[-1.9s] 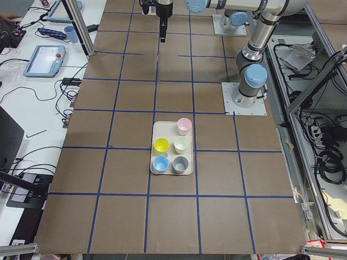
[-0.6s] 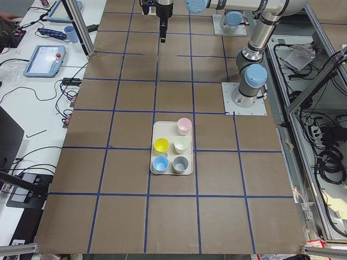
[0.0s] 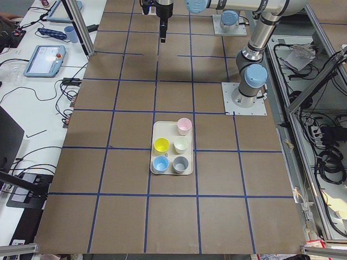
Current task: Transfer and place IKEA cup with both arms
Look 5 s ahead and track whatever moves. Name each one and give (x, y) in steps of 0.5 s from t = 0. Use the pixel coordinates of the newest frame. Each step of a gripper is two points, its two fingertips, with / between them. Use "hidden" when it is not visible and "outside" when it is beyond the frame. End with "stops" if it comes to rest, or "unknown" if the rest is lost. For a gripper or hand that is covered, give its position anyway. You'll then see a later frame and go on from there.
robot's right gripper: outside outside outside outside outside outside (157, 0)/outside outside outside outside outside

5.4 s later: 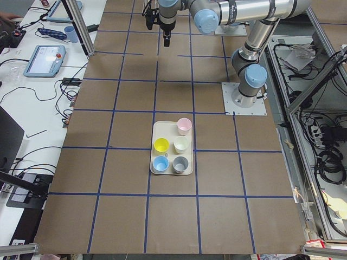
robot's left gripper: (166, 46)/(167, 30) (166, 45)/(164, 28) (164, 26)/(163, 8) (167, 14)/outside (169, 4)/outside (171, 2)/outside (171, 2)/outside outside outside outside outside

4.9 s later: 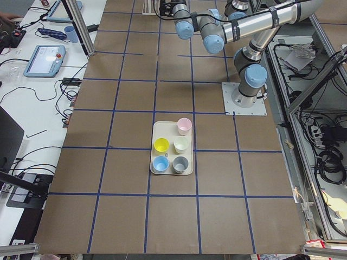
light blue cup: hidden hidden hidden hidden (170, 61) (169, 74) (167, 97) (166, 116) (166, 125) stops
robot's left gripper: outside outside outside (170, 27)/(170, 27) (171, 57)/(171, 57) (171, 85)/(171, 85) (165, 107)/(165, 107) (163, 123)/(163, 122) (164, 132)/(164, 131) stops

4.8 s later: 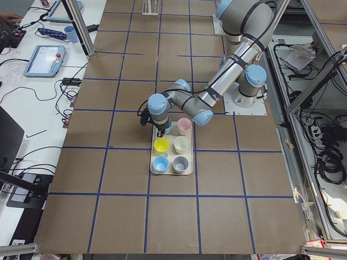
robot's left gripper: (164, 132)/(164, 132) (163, 134)/(165, 128) (161, 136)/(165, 124) (161, 135)/(164, 123) (160, 133)/(164, 119) (154, 111)/(158, 96) (153, 72)/(155, 59) (160, 50)/(161, 39) (164, 45)/(164, 34) stops

